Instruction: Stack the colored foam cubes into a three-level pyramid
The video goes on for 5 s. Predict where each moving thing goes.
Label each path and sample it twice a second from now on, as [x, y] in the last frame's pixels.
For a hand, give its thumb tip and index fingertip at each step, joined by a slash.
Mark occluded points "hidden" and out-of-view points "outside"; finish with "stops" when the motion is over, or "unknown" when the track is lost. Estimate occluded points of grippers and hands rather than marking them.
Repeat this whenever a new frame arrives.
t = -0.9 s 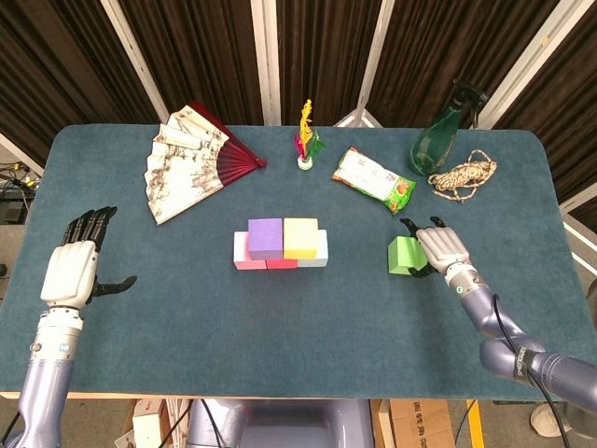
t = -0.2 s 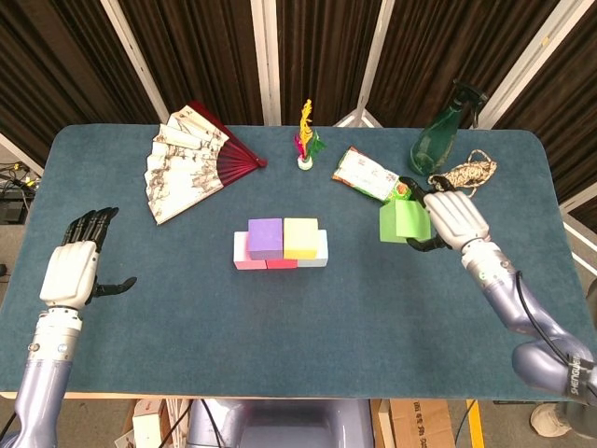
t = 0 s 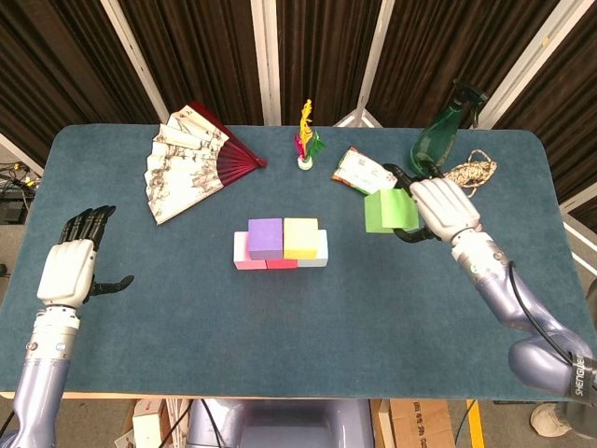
green foam cube: [392, 211] [335, 207] [293, 231] [291, 225] [289, 227] stops
left robot hand: [132, 277]/[115, 207] [120, 270]/[98, 198] [113, 268]/[88, 197] stops
right robot hand: [395, 231]/[384, 166] [340, 228]/[321, 161] [298, 248]/[275, 189] [294, 244]/[277, 184] [290, 245]/[278, 184] [288, 245]/[277, 185] [286, 245]/[276, 184] [286, 245]/[276, 185] [286, 245]/[275, 186] stops

